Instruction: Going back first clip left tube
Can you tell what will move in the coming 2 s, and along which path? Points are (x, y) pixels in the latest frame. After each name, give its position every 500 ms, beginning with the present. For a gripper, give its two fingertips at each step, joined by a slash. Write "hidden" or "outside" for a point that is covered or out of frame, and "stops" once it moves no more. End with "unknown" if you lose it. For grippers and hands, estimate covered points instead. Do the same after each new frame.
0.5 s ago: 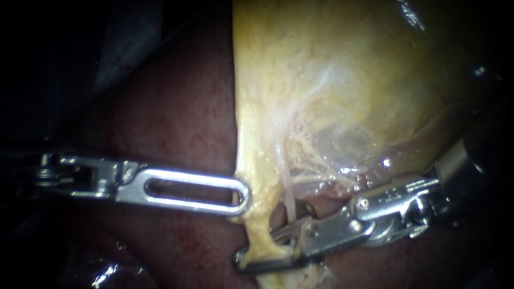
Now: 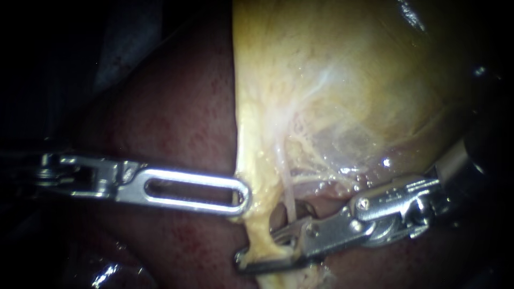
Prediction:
white surgical clip: (270, 254) (279, 249) (276, 253) stops
yellowish duct tube: (259, 223) (263, 221) (260, 223) (263, 222) (270, 222)
left gripper: (251, 197)/(245, 197) (251, 197)/(245, 197) (251, 197)/(245, 197) (255, 193)/(248, 195) (264, 189)/(257, 192)
right gripper: (239, 255)/(240, 267) (254, 239)/(257, 283) (274, 219)/(275, 268) (341, 162)/(354, 214) (357, 145)/(373, 200)

